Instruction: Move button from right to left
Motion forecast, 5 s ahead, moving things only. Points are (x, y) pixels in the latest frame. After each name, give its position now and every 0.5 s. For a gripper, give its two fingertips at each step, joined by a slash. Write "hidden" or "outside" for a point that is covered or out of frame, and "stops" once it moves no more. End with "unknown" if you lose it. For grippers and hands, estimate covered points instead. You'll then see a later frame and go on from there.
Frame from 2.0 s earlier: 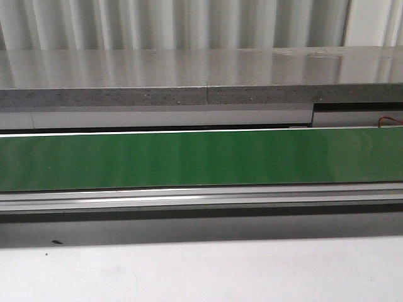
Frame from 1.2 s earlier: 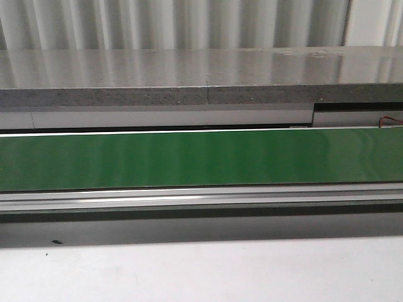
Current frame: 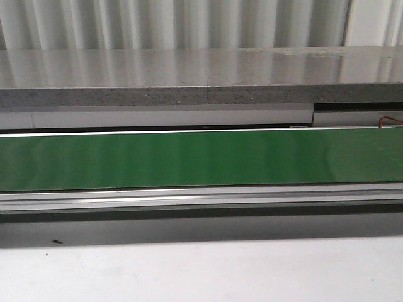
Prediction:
yellow-capped push button: hidden hidden hidden hidden hidden hidden hidden hidden hidden (398, 138) (382, 139)

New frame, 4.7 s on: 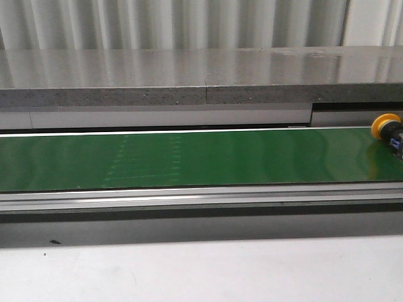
yellow-capped push button: (398, 138) (372, 139) (346, 141) (319, 142) (291, 143) (262, 143) (233, 144) (203, 145) (174, 146) (143, 147) (117, 130)
robot's left gripper: outside outside outside outside outside outside outside (42, 142)/(86, 122) (124, 145)/(167, 133) (119, 173)/(162, 169) (107, 172)/(132, 173)

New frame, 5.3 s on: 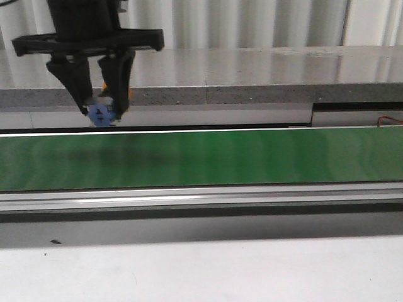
yellow-capped push button: (107, 104) (14, 74) hidden hidden hidden hidden hidden hidden hidden hidden hidden
robot's left gripper: (96, 131)/(120, 131) (3, 102)/(26, 101) outside outside outside outside outside outside outside outside outside

